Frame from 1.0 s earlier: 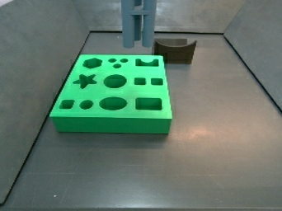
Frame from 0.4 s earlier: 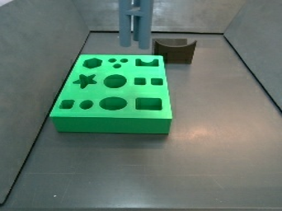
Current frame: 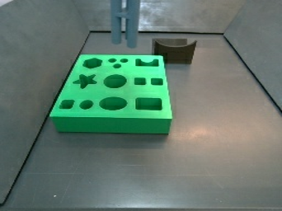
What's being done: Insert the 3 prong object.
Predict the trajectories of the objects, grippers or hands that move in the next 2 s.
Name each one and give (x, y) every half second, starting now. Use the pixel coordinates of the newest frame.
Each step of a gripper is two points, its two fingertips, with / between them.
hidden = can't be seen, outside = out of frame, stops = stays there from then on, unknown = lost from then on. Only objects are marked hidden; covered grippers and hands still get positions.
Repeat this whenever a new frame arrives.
blue three-prong peg: (126, 8) (111, 12) (103, 23) (107, 27) (113, 28)
robot gripper: outside outside (115, 19)/(90, 12) (119, 20)/(96, 13) (123, 22)/(104, 14)

